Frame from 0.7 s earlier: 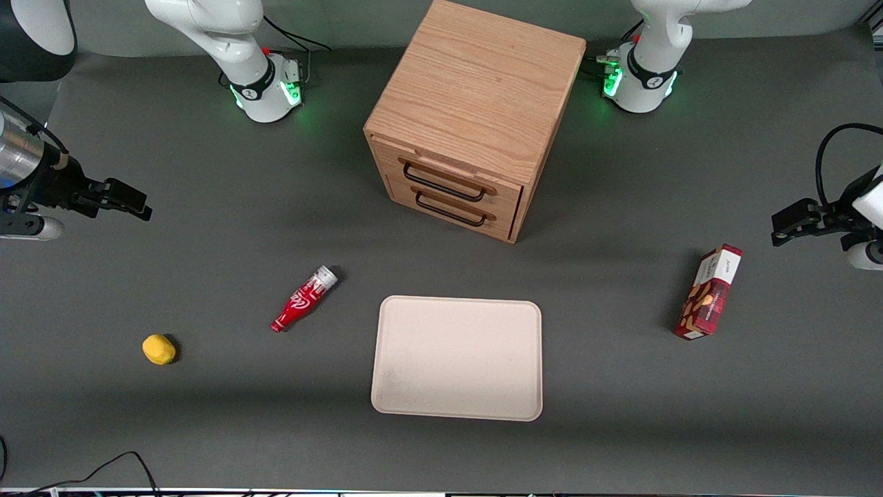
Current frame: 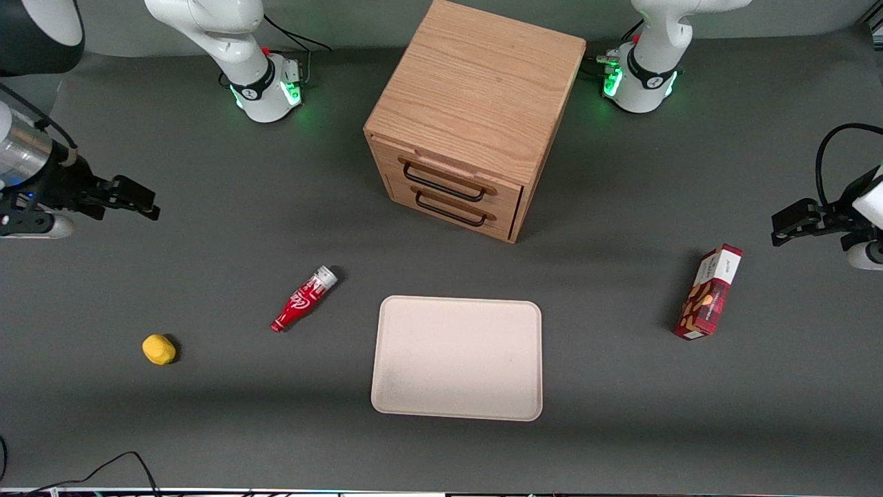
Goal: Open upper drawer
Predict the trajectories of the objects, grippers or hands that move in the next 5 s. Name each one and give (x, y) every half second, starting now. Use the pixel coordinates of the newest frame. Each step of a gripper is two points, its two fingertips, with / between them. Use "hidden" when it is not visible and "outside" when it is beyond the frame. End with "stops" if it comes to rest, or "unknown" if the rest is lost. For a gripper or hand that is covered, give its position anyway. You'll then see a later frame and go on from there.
wooden upper drawer with black handle: (466, 127) (466, 127) (466, 127) (466, 127) (466, 127) (462, 138) (447, 178) (433, 210) (428, 224) stops
gripper: (106, 216)/(157, 216) (220, 229)/(270, 209) (357, 226)/(393, 189) (426, 222)/(451, 184) (424, 223)/(447, 186) (415, 240)/(435, 202) (391, 286)/(414, 247) (367, 323)/(394, 285) (357, 339)/(385, 300) (359, 338)/(389, 300) (310, 330)/(351, 296)

